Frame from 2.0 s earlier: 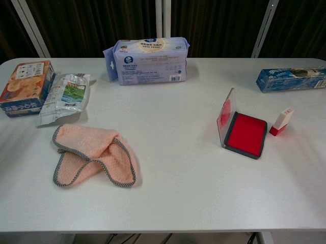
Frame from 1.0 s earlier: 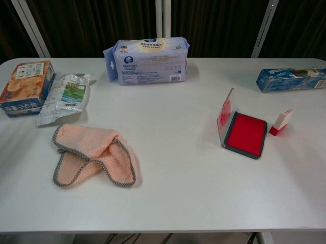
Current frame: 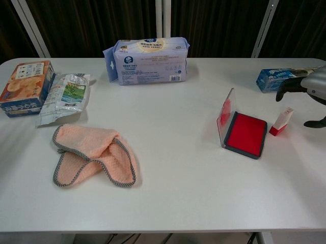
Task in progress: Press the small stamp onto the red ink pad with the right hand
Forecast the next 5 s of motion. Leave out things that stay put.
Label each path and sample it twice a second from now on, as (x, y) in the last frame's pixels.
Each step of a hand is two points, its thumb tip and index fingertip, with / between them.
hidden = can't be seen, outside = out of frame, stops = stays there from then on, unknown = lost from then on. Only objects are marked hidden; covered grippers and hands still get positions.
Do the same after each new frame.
small white and red stamp: (281, 121) (281, 121) (281, 121) (280, 120) (281, 117) (277, 110) (266, 118) (255, 121) (253, 124) (255, 123) (280, 120)
right robot hand: (305, 124)/(278, 100) (290, 123)/(272, 105) (284, 121)/(274, 110) (282, 121)/(276, 113) (281, 120)/(276, 111) (278, 113)/(273, 103) (265, 119)/(259, 110) (254, 122)/(248, 113) (250, 125)/(245, 118) (253, 125)/(247, 117) (278, 121)/(273, 113)

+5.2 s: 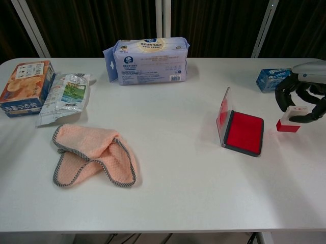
small white and red stamp: (292, 119) (302, 132) (300, 134) (300, 135) (301, 134) (301, 133) (302, 134) (304, 136) (308, 140) (310, 142) (310, 142)
right robot hand: (290, 119)/(285, 110) (301, 131)/(295, 123) (299, 134)/(293, 126) (300, 135)/(294, 127) (301, 132)/(294, 127) (301, 128)/(288, 124) (304, 128)/(285, 120) (309, 129)/(287, 120) (315, 130)/(292, 121) (316, 128)/(293, 118) outside

